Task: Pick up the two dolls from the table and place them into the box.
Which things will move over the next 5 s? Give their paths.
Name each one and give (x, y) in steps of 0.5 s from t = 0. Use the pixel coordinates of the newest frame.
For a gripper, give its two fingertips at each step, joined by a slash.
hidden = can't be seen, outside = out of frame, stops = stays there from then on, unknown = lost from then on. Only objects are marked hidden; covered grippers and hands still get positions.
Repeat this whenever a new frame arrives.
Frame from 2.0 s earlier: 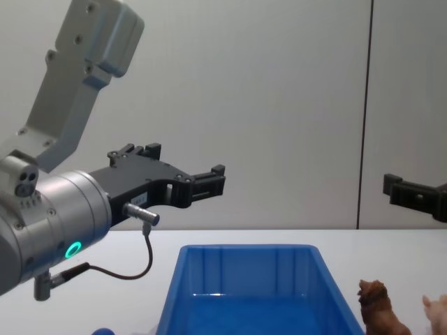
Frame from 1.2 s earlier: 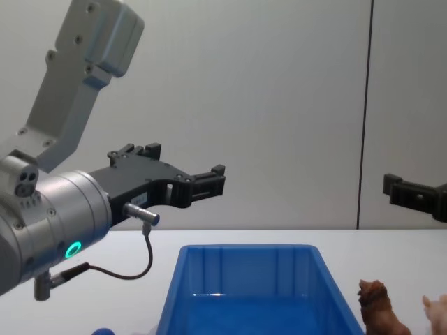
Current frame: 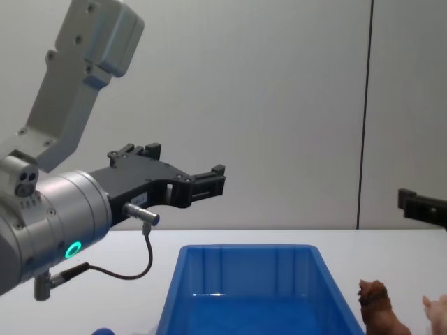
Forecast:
pink toy pig: (444, 320) (444, 320) (444, 320) (444, 320) (444, 320) (438, 280) (404, 235) (315, 273) (249, 321) (235, 327) (235, 327)
robot's right gripper: (401, 202)/outside (420, 245)/outside (429, 294)/outside (429, 334)/outside outside (440, 313)/outside (394, 249)/(418, 243) (322, 226)/(347, 219) (277, 240)/(327, 228) (298, 244)/(354, 232) (346, 247)/(407, 236)

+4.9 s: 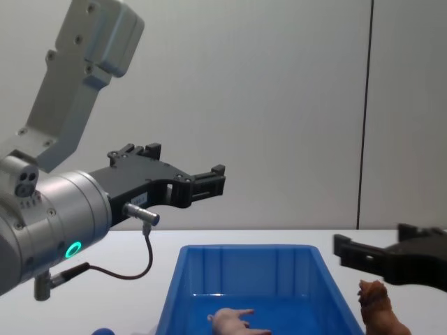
pink toy pig: (235, 327) (235, 327) (235, 327) (235, 327) (235, 327) (235, 327) (235, 327) (231, 327) (224, 328) (217, 328) (217, 328)
brown toy lion: (383, 316) (383, 316) (383, 316) (382, 316) (379, 316) (380, 291) (354, 231) (316, 226) (286, 264) (255, 303) (255, 303)
robot's right gripper: (339, 246)/(399, 235) (371, 266)/(435, 255) (375, 303)/(438, 292) (358, 330)/(412, 319) outside/(390, 333) (375, 313)/(396, 310) (348, 240)/(368, 237) (294, 206)/(323, 201) (289, 210)/(342, 201) (335, 208)/(395, 198) (362, 209)/(425, 200)

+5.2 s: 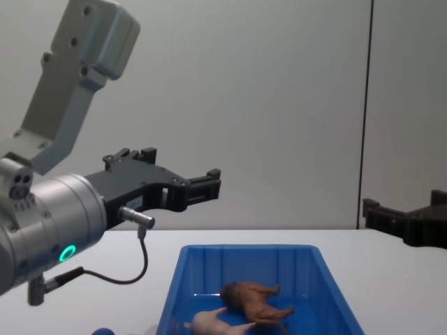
rounded blue toy: (103, 334) (103, 334) (103, 334) (103, 334) hidden (103, 334) (107, 320) (111, 305) (131, 267) hidden hidden
robot's left gripper: (151, 158)/(211, 179) (118, 191)/(179, 208) (81, 238)/(143, 251) (63, 278)/(125, 289) (62, 313)/(123, 325) outside outside (107, 296)/(120, 300) (141, 238)/(151, 241) (203, 199)/(229, 206) (226, 183)/(278, 193)

